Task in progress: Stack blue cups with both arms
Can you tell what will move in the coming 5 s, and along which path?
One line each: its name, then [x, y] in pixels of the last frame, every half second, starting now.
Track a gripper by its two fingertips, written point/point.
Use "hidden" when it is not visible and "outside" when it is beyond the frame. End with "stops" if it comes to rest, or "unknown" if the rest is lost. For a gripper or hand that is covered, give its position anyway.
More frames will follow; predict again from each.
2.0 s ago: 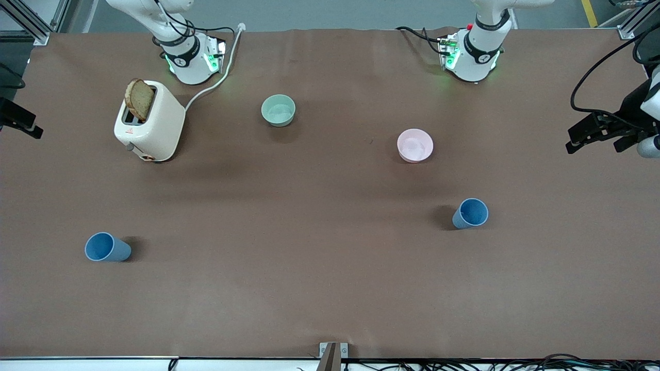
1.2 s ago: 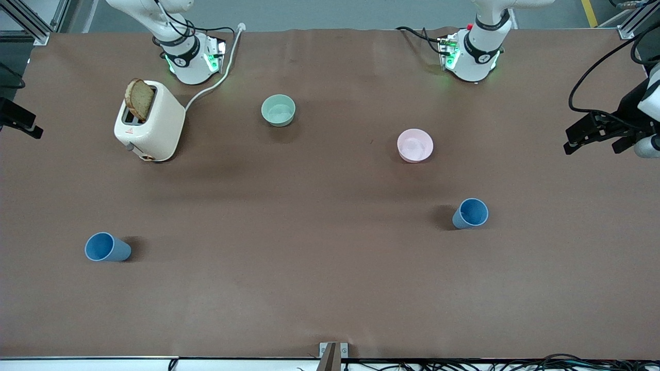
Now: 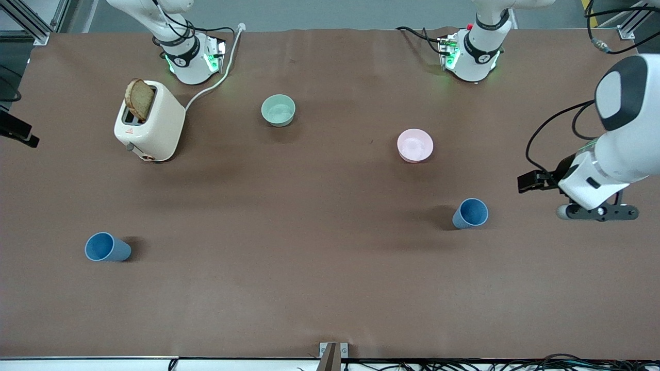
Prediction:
blue cup: [470, 213] [470, 213] [470, 214] [470, 214] [470, 215] [433, 216] [386, 217] [341, 208] [320, 192] [312, 185] [312, 185]
blue cup: [107, 247] [107, 247] [107, 247] [107, 247] [107, 247] [94, 240] [78, 230] [62, 184] [60, 154] [86, 147] [129, 155]
robot's left gripper: [520, 190]/[558, 190] [490, 203]/[523, 204] [479, 214]/[509, 215] [474, 214]/[500, 215] [483, 215]/[488, 216] [483, 225]/[485, 226] [417, 228]/[419, 229] [352, 204]/[353, 205] [326, 187]/[327, 188] [320, 182]/[330, 191] [331, 171]/[356, 192]
robot's right gripper: outside/[36, 145] [3, 186]/[43, 189] [33, 229]/[66, 230] [63, 242]/[88, 244] [80, 247]/[97, 249] [93, 249]/[95, 250] [64, 246]/[66, 246] [43, 185]/[46, 185] [35, 142]/[38, 141] [40, 147]/[43, 147] [50, 150]/[52, 150]

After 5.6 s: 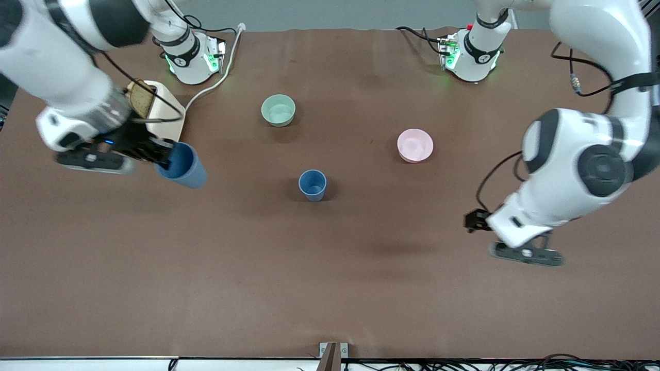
blue cup: [181, 165] [263, 176] [305, 174] [313, 177] [313, 181] stops
robot's left gripper: [471, 229]/[508, 235] [558, 215]/[600, 212] [593, 200]/[635, 192] [592, 178]/[636, 172] [577, 179]/[620, 176] [579, 175]/[623, 172] [588, 168]/[633, 165] [590, 166]/[634, 163] [587, 162]/[631, 160] [586, 158]/[630, 156] [577, 157]/[622, 156]
robot's right gripper: [163, 165]/[165, 165] [259, 175]/[261, 175] [296, 173]/[298, 173] [298, 174]/[300, 175] [298, 179]/[304, 180] [250, 180]/[279, 188] [126, 177]/[159, 187] [24, 156]/[62, 163] outside/[23, 125] outside/[36, 114] outside/[35, 115]

